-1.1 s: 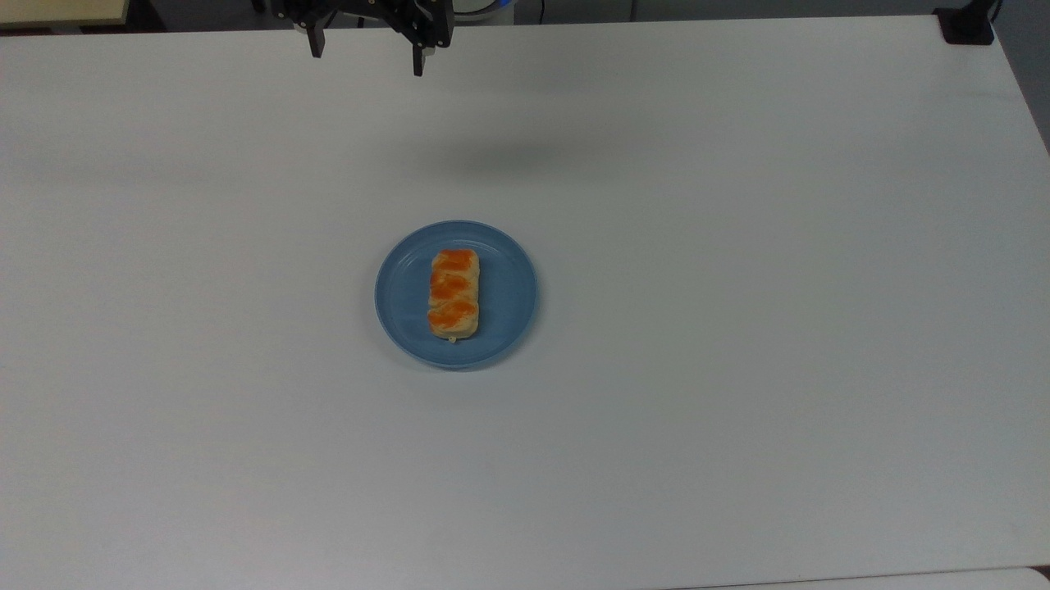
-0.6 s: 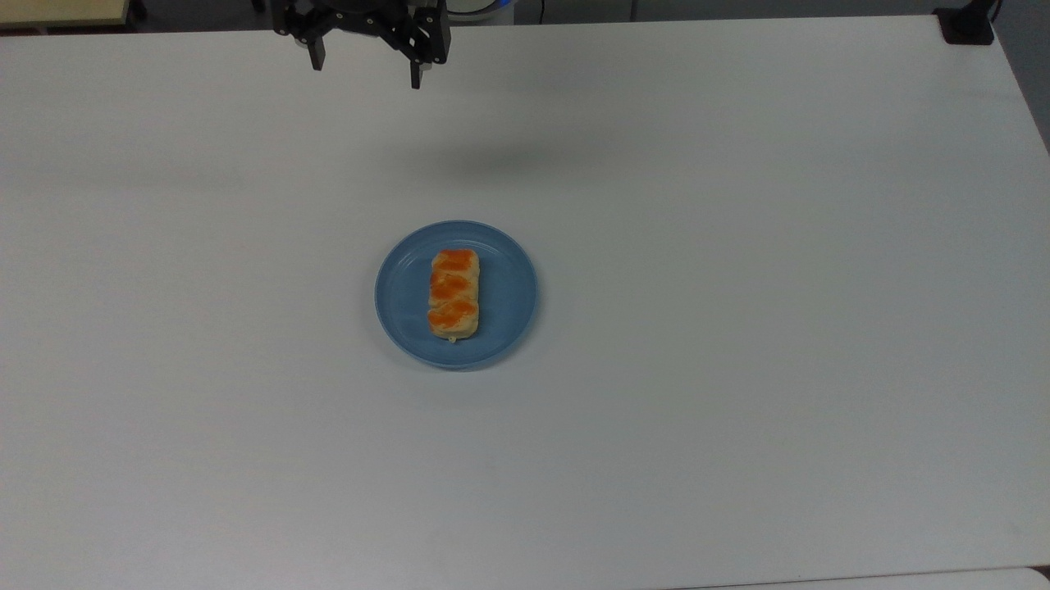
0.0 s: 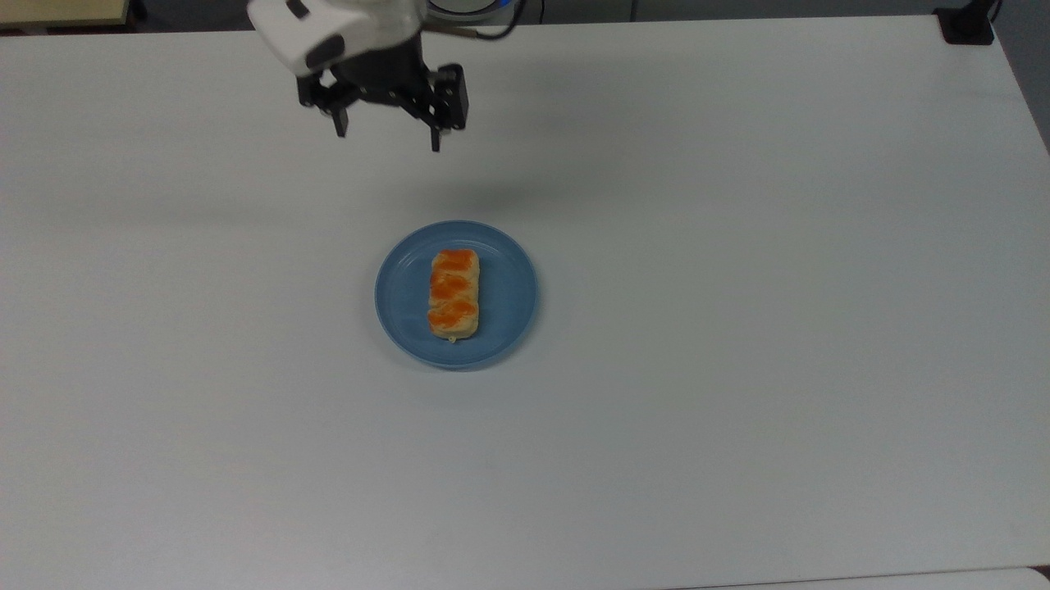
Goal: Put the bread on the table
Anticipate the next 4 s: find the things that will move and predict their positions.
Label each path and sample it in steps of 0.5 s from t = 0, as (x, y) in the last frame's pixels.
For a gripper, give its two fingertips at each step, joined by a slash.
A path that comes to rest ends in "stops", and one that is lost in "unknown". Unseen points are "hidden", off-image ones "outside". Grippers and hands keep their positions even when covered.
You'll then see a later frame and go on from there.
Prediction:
golden bread loaf: (454, 295) (454, 295) (454, 295) (456, 295) (466, 290) (563, 272) (603, 278) (596, 284) (596, 284)
gripper: (345, 123)/(430, 138) (404, 220)/(481, 227) (420, 274)/(492, 281) (430, 288)/(486, 295) (451, 287)/(478, 290) (567, 249)/(594, 250) (589, 269)/(630, 273) (562, 254)/(635, 263) (439, 159)/(524, 172)

